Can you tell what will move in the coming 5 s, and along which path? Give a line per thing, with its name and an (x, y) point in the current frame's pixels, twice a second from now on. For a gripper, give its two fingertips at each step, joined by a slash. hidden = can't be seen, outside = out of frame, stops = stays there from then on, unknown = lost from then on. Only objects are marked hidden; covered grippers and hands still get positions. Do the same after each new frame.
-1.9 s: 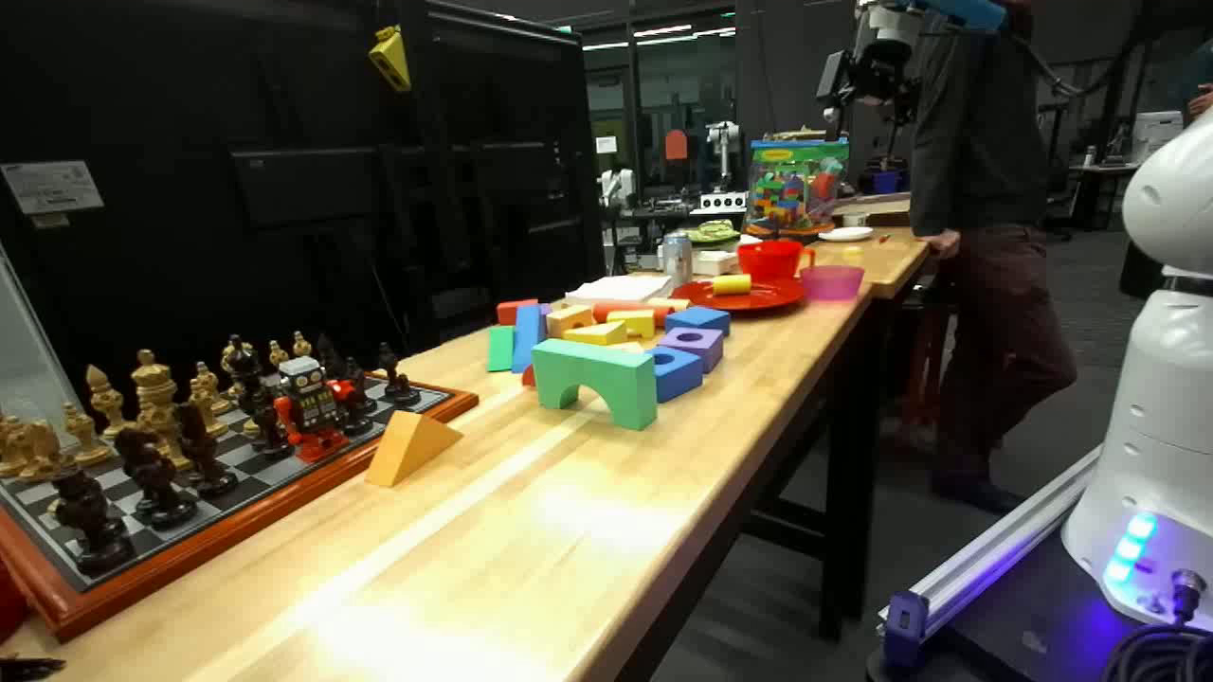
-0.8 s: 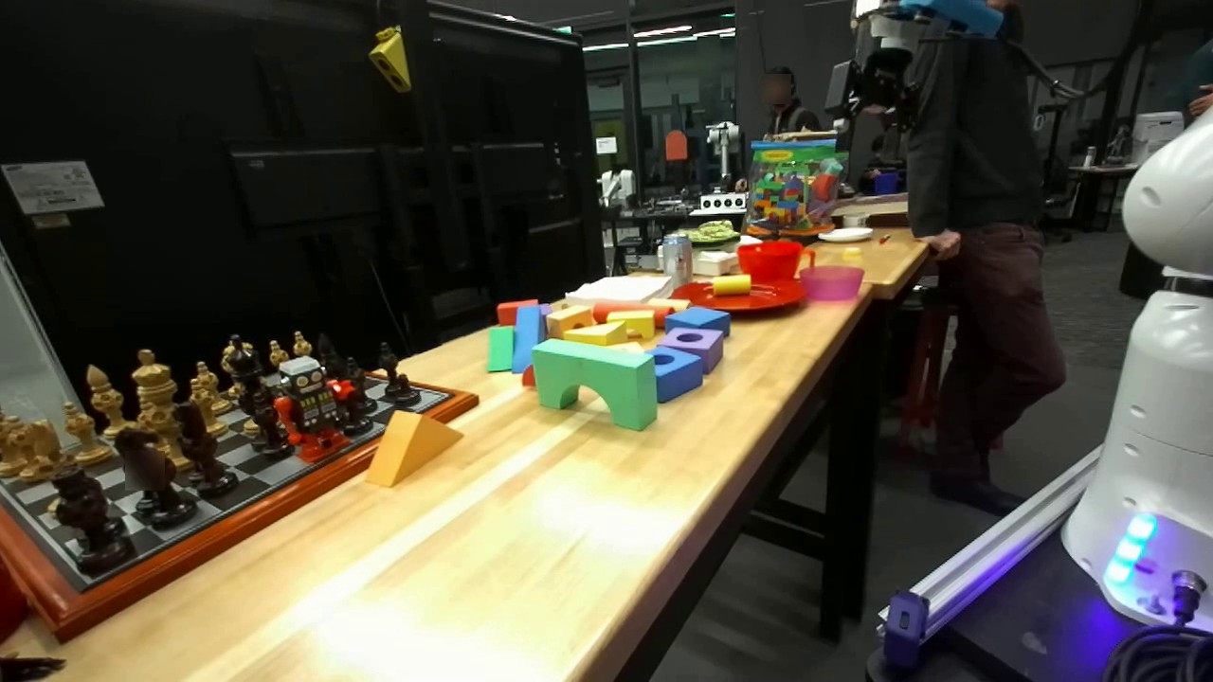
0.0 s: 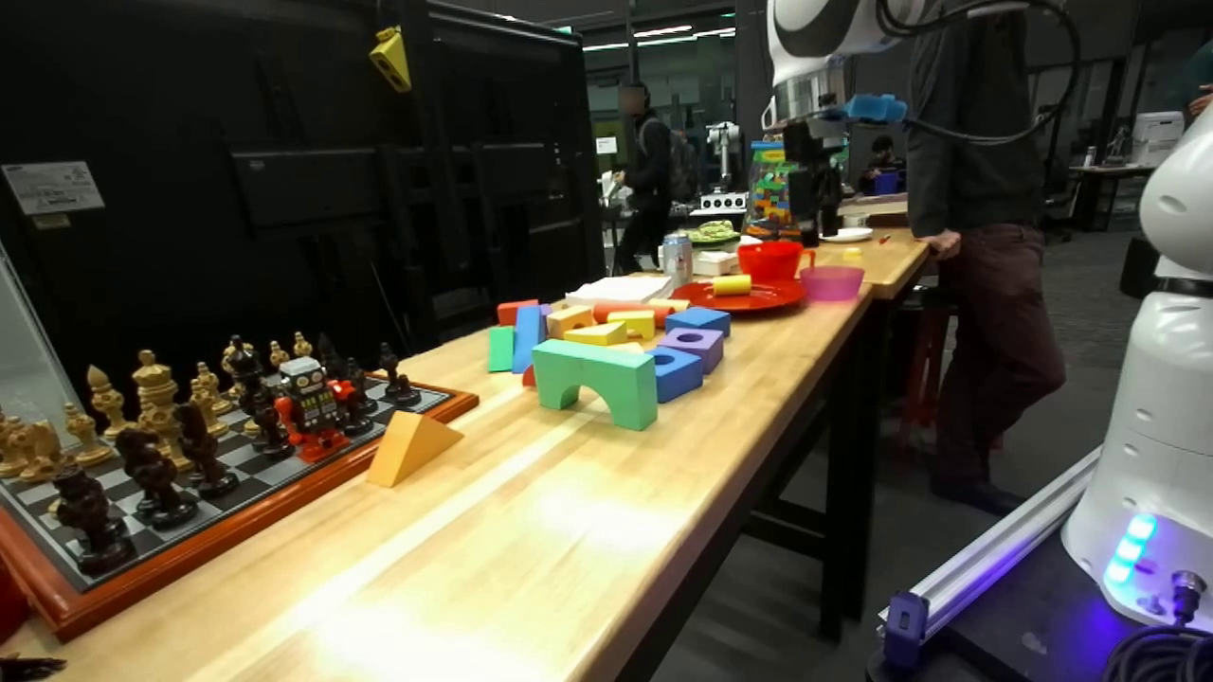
gripper: (830, 236)/(812, 247) (819, 285)/(816, 300) (816, 290)/(817, 306) (819, 293)/(829, 307) (791, 305)/(809, 323) (749, 317)/(768, 339) (713, 299)/(724, 323) (721, 309)/(718, 328) (726, 324)/(719, 339) (722, 327)/(715, 340) (712, 326)/(707, 337)

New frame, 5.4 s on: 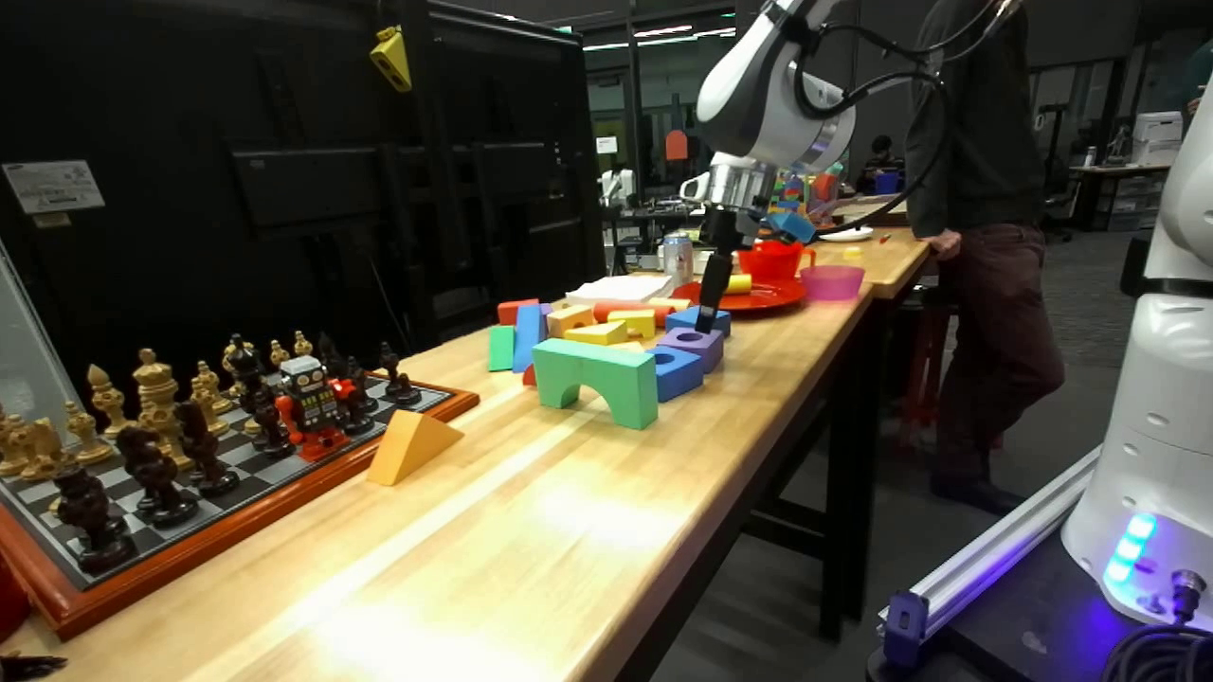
gripper: (706, 323)/(702, 334) (705, 324)/(702, 334) (708, 328)/(703, 335) (716, 333)/(710, 338) (712, 336)/(707, 339) (694, 335)/(689, 336) (692, 342)/(687, 342) (693, 342)/(689, 342) (694, 345)/(693, 345) (694, 343)/(693, 344) (683, 314)/(686, 317)

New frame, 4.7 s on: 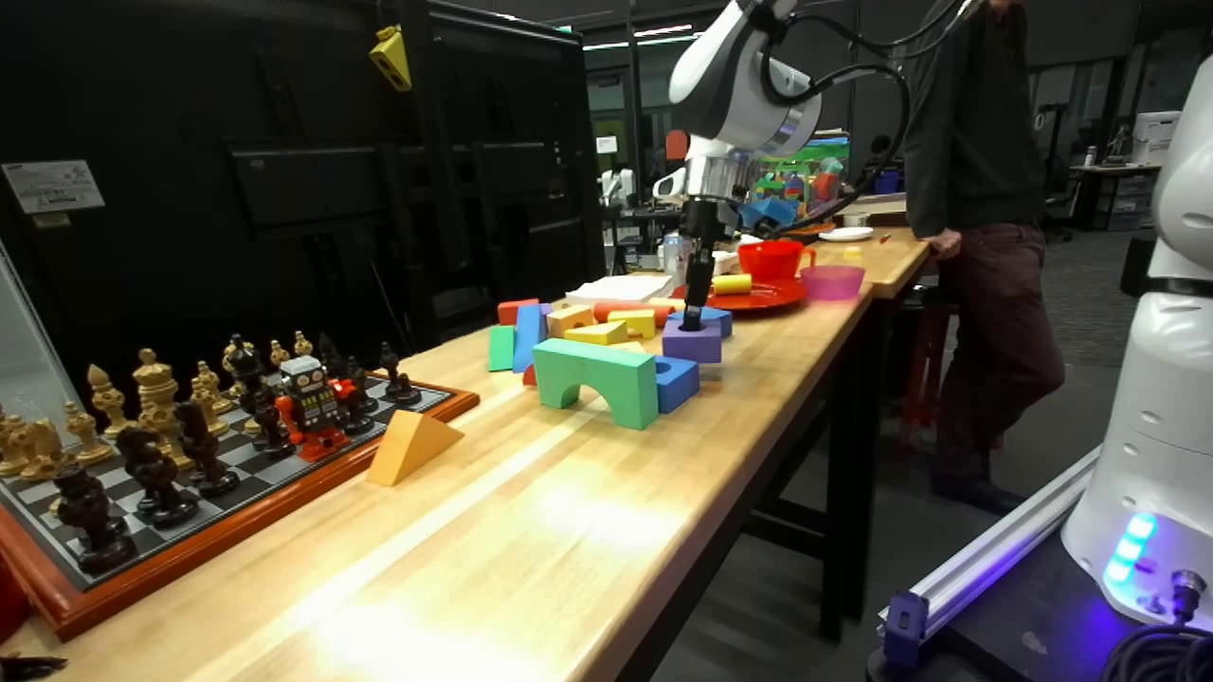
purple block with round hole: (692, 339) (699, 314) (705, 301) (704, 290) (698, 275) (694, 266) (676, 277) (648, 286) (627, 297) (614, 304) (603, 307)
gripper: (688, 333)/(689, 335) (683, 299)/(689, 303) (691, 289)/(700, 295) (668, 271)/(676, 282) (675, 255)/(680, 269) (686, 239)/(689, 255) (673, 249)/(671, 267) (646, 252)/(643, 271) (622, 268)/(620, 288) (609, 272)/(607, 293) (596, 269)/(594, 290)

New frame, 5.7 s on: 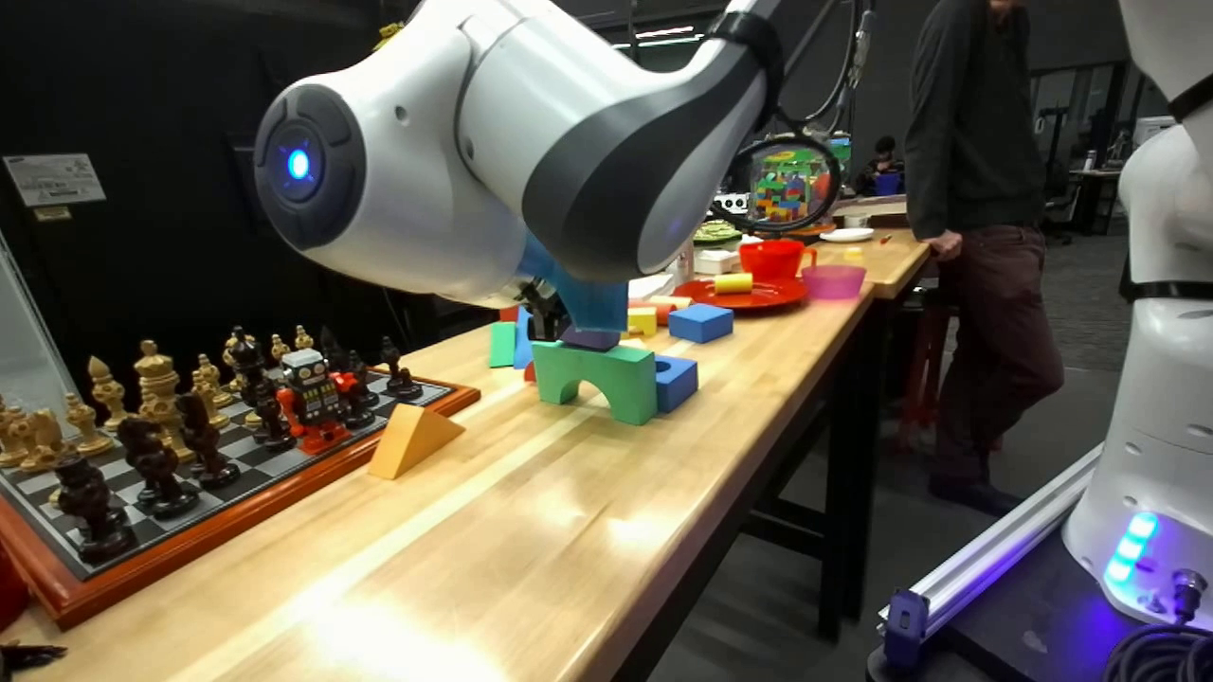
gripper: (580, 276)/(578, 297) (571, 270)/(568, 307) (560, 254)/(556, 331) (537, 249)/(535, 336) (508, 224)/(514, 328) (571, 143)/(586, 241) (662, 111)/(689, 164) (737, 148)/(766, 176) (761, 192)/(796, 211) (768, 236)/(818, 243) (747, 243)/(802, 246)

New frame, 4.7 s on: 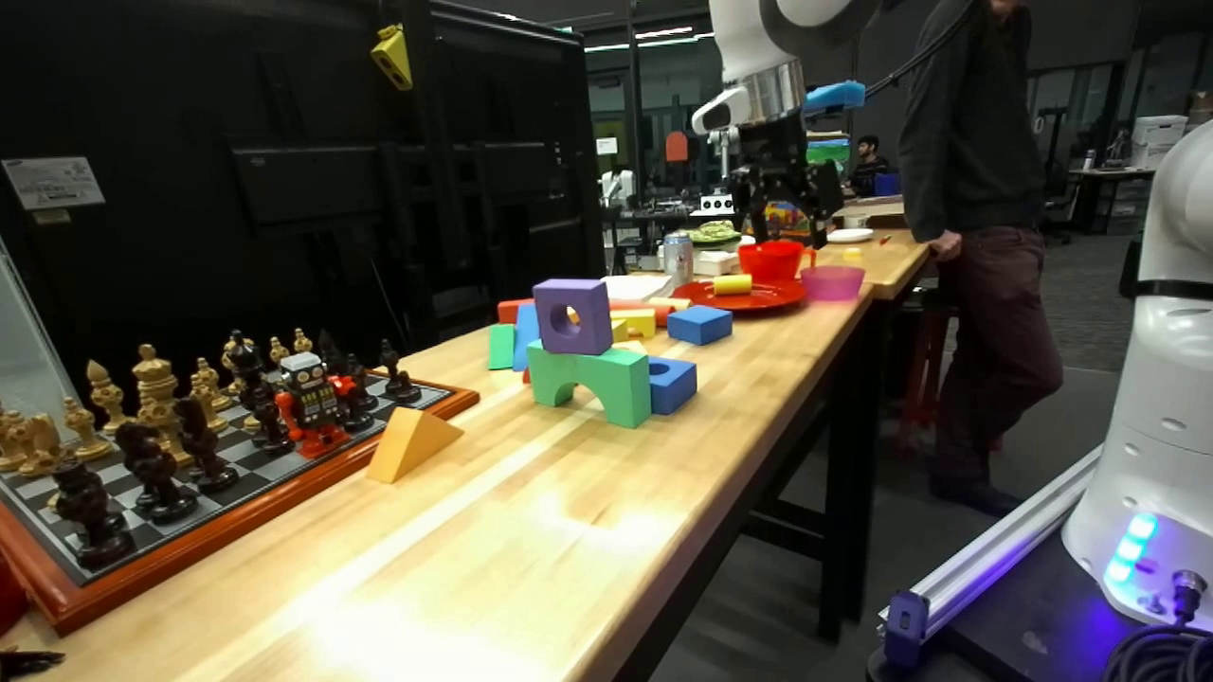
gripper: (763, 244)/(817, 248) (738, 239)/(795, 241) (736, 235)/(792, 238) (734, 241)/(793, 240) (737, 214)/(801, 203) (776, 188)/(838, 158) (804, 174)/(858, 131) (810, 176)/(852, 129) (773, 211)/(808, 167) (774, 199)/(812, 158) (774, 199)/(811, 158)

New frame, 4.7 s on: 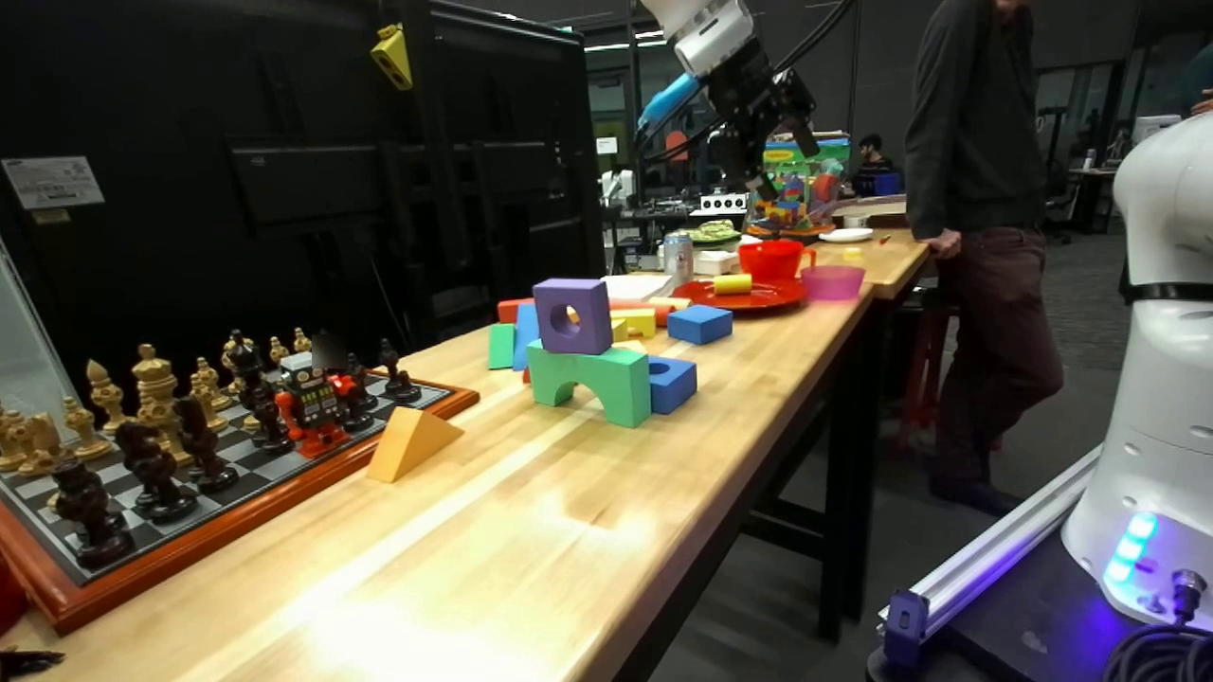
gripper: (774, 199)/(811, 158) (774, 202)/(811, 160) (704, 227)/(745, 194) (639, 263)/(685, 248) (608, 297)/(656, 287) (620, 292)/(664, 280) (643, 336)/(671, 305) (648, 346)/(674, 312) (649, 346)/(675, 313) (650, 342)/(675, 308) (648, 321)/(671, 287)

